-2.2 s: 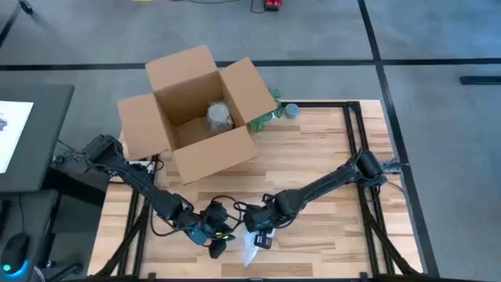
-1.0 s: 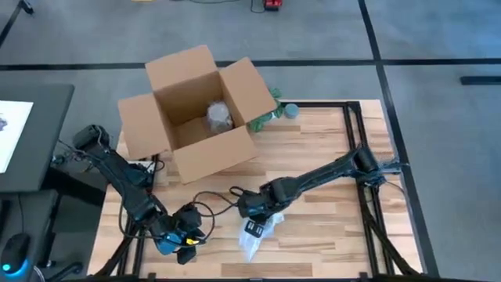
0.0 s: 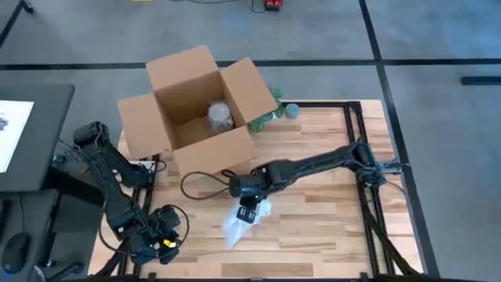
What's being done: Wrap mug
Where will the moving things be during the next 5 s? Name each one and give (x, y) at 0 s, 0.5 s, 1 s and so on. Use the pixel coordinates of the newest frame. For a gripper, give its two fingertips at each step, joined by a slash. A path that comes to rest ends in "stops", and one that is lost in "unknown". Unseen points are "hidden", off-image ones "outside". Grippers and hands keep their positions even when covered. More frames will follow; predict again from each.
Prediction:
right gripper: (242, 207)/(254, 208) (246, 211)/(261, 212) (243, 209)/(258, 211) (241, 210)/(255, 211) (241, 210)/(255, 212) (243, 212)/(257, 214) (245, 214)/(259, 215) (241, 211)/(256, 210) (241, 205)/(257, 203) (246, 205)/(257, 202) (251, 211)/(261, 208)

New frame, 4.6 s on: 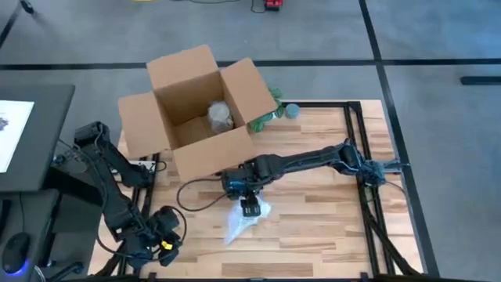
cardboard box: (199, 118) (199, 118) (199, 118) (199, 118) (199, 118) (198, 118) (199, 122) (220, 149) (236, 165) stops
mug in loose bubble wrap: (247, 215) (250, 225) (253, 234) (237, 194) (211, 120) (202, 109) (202, 122) (227, 152) (240, 168) (244, 178) (251, 187)
tight bubble-wrapped bundle: (220, 117) (220, 117) (220, 117) (220, 117) (220, 117) (220, 118) (221, 121) (230, 140) (237, 152) stops
left gripper: (182, 244)/(180, 236) (184, 249)/(181, 241) (185, 253)/(183, 246) (189, 248)/(187, 240) (194, 234)/(193, 227) (181, 243)/(180, 236) (169, 249)/(167, 242) (168, 236)/(166, 230) (167, 228)/(164, 222) stops
right gripper: (247, 204)/(258, 201) (252, 212)/(262, 209) (257, 220)/(266, 217) (249, 183)/(256, 179) (233, 117)/(237, 109) (220, 111)/(220, 103) (215, 126)/(213, 118) (238, 146)/(240, 141) (246, 163)/(252, 161) (245, 174)/(253, 173) (247, 182)/(256, 181)

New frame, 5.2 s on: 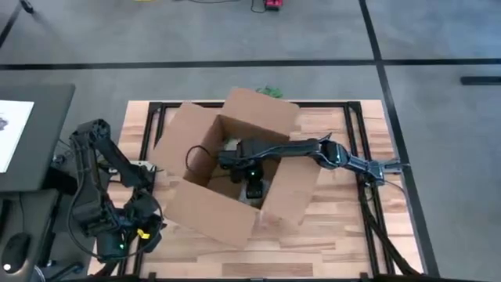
cardboard box: (239, 166) (239, 166) (239, 166) (239, 166) (240, 165) (226, 167) (214, 175) (206, 180) stops
mug in loose bubble wrap: (254, 191) (254, 192) (254, 193) (254, 193) (255, 193) (228, 193) (212, 204) (203, 211) stops
tight bubble-wrapped bundle: (237, 154) (238, 154) (239, 154) (239, 154) (240, 154) (229, 157) (221, 165) (217, 169) (217, 169) (217, 169) hidden
left gripper: (167, 226)/(164, 220) (172, 227)/(169, 221) (177, 228)/(174, 222) (180, 215)/(177, 210) (179, 202)/(175, 197) (195, 163)/(192, 158) (191, 160)/(189, 155) (188, 159)/(186, 154) (172, 176)/(170, 171) (163, 189)/(161, 184) (167, 190)/(165, 185)
right gripper: (248, 186)/(258, 184) (252, 156)/(263, 158) (257, 126)/(269, 132) (285, 92)/(294, 99) (294, 94)/(302, 102) (276, 121)/(283, 126) (270, 135)/(276, 140) (262, 148)/(267, 152) (252, 156)/(257, 160) (244, 164)/(248, 169) (237, 172)/(240, 177)

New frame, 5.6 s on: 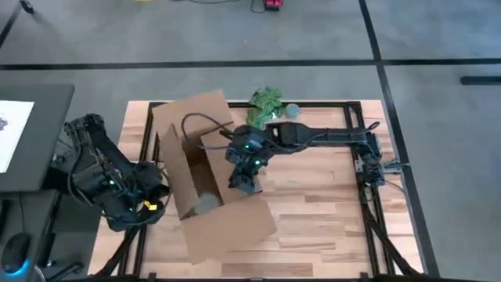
left gripper: (172, 192)/(170, 187) (176, 187)/(174, 183) (180, 183)/(178, 179) (184, 174)/(183, 171) (182, 177)/(181, 173) (176, 186)/(174, 182) (173, 192)/(171, 188) (168, 200)/(166, 195) (154, 219)/(152, 214) (167, 255)/(164, 250) (183, 237)/(181, 233)
right gripper: (229, 182)/(230, 187) (235, 169)/(237, 173) (241, 155)/(243, 159) (243, 172)/(246, 175) (239, 176)/(241, 180) (230, 168)/(231, 174) (214, 163)/(215, 170) (197, 162)/(199, 171) (195, 164)/(197, 172) (195, 164)/(196, 172) (199, 163)/(201, 171)

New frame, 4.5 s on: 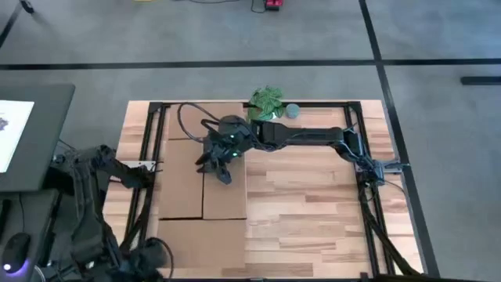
cardboard box: (204, 181) (210, 170) (212, 165) (212, 165) (215, 163) stops
left gripper: (167, 255)/(164, 250) (183, 237)/(181, 233) (180, 223)/(179, 218) (169, 237)/(167, 232) (185, 230)/(183, 226) (194, 198)/(192, 193) (191, 202)/(189, 197) (157, 224)/(155, 218) (176, 229)/(174, 224) (183, 215)/(181, 211) (190, 201)/(189, 197)
right gripper: (195, 164)/(196, 172) (199, 163)/(201, 171) (200, 163)/(201, 171) (200, 163)/(201, 171) (201, 164)/(202, 171) (201, 164)/(203, 172) (201, 164)/(202, 172) (201, 164)/(203, 172) (201, 162)/(203, 170) (202, 155)/(202, 163) (202, 148)/(202, 156)

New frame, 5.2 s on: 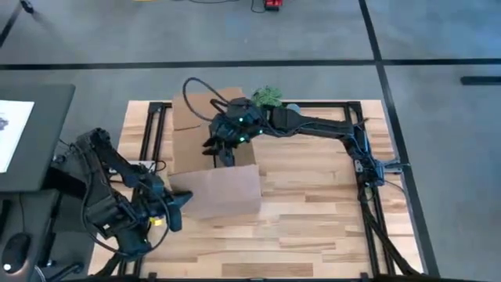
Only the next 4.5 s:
cardboard box: (216, 162) (216, 162) (216, 162) (213, 168) (209, 176) (207, 178) (206, 179) (206, 178) (212, 172) (225, 172)
left gripper: (193, 195)/(192, 191) (193, 196)/(191, 192) (193, 196)/(191, 193) (192, 192)/(190, 188) (192, 186)/(189, 182) (195, 180)/(193, 176) (196, 175)/(193, 172) (187, 212)/(183, 206) (186, 197)/(182, 192) (180, 185)/(177, 180)
right gripper: (202, 146)/(202, 154) (219, 119)/(221, 126) (236, 92)/(240, 99) (233, 111)/(236, 117) (225, 141)/(227, 147) (221, 151)/(223, 158) (214, 164)/(218, 171) (218, 163)/(222, 170) (229, 159)/(231, 166) (240, 166)/(243, 173)

